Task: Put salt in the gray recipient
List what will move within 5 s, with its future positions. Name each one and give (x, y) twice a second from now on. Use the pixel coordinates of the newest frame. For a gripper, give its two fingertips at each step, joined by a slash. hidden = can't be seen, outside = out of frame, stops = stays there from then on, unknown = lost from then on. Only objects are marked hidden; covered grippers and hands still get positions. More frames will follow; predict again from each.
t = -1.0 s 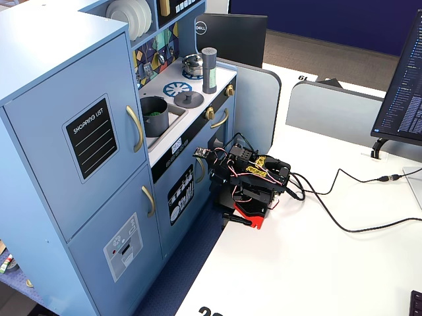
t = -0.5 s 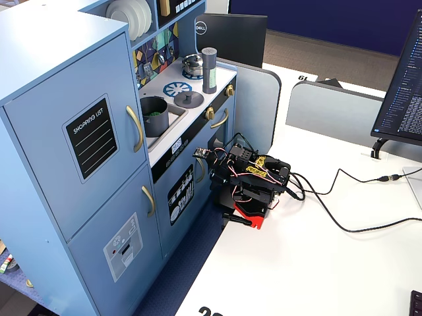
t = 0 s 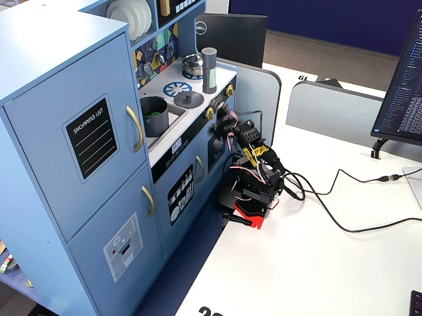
gray salt shaker: (209, 70) (209, 70) (209, 70) (200, 66) (191, 62) (180, 63) (164, 70) (149, 78) (149, 80) (148, 79) (191, 55)
black robot gripper: (210, 143)/(214, 145) (202, 88)/(222, 88) (196, 76)/(216, 74) (189, 66)/(205, 69) (182, 56)/(194, 63) (173, 54)/(180, 64) (162, 62)/(159, 76) (150, 70)/(139, 88) (150, 72)/(139, 90) (146, 68)/(138, 88) (181, 52)/(196, 53)

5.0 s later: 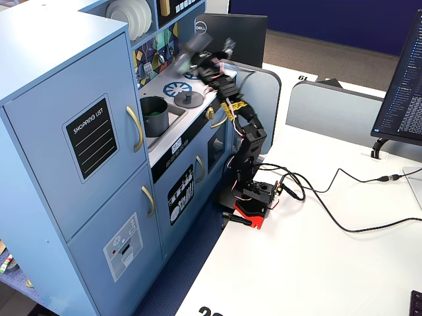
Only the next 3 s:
gray salt shaker: (191, 55) (199, 60) (207, 65) (208, 70) stops
black robot gripper: (181, 52)/(196, 53) (189, 57)/(204, 58) (197, 62)/(213, 62) (197, 67)/(213, 66) (189, 72)/(214, 69) (203, 119)/(215, 119) (211, 170)/(214, 172)

